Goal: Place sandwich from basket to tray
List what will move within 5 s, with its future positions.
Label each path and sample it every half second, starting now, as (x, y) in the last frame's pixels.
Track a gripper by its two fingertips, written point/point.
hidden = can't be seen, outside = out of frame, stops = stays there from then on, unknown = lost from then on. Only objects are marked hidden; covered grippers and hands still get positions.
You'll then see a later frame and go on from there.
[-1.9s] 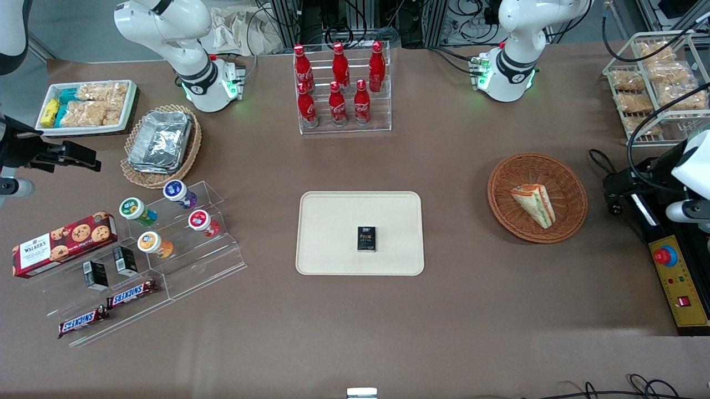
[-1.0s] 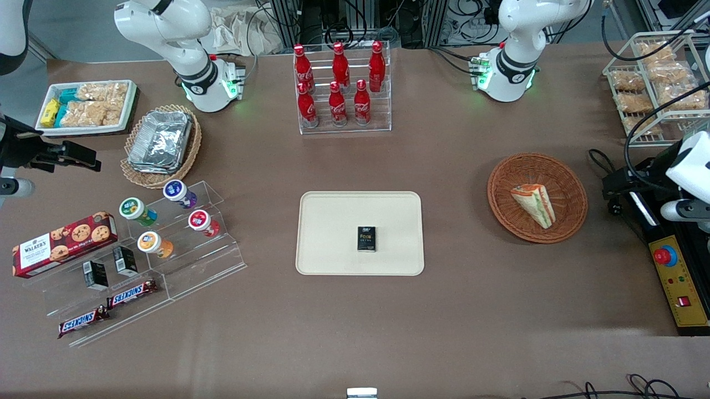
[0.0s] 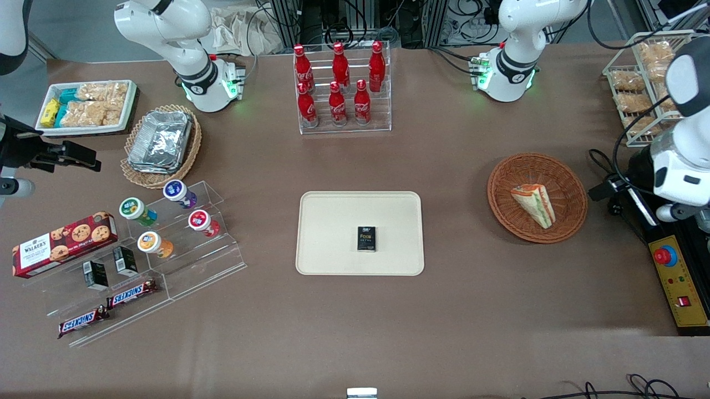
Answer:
wrapped triangular sandwich: (535, 204) (535, 204) (535, 204) (535, 204) (535, 204) (535, 204) (535, 204) (538, 202) (541, 196) (524, 190) (504, 186)
gripper: (592, 197)/(626, 181) (566, 184)/(594, 167) (557, 190)/(579, 173) (549, 198)/(568, 179) (535, 203)/(553, 185) (529, 198)/(546, 181) (530, 199)/(537, 192) (529, 199)/(534, 195) (546, 187)/(552, 183) (553, 176)/(561, 173) (495, 170)/(503, 168)

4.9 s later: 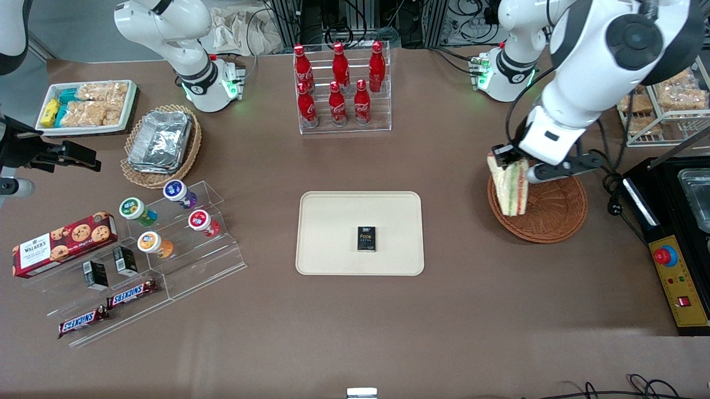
wrapped triangular sandwich: (509, 184) (472, 198) (436, 213) (419, 224) (415, 233) (407, 232) stops
gripper: (501, 169)/(509, 167) (456, 181)/(464, 179) (426, 196)/(433, 194) (414, 206)/(421, 206) (409, 219)/(415, 218) (400, 221)/(407, 219) (394, 224)/(416, 220) (395, 228)/(424, 222) (413, 230)/(445, 224) (465, 238)/(502, 232) (484, 229)/(523, 225)

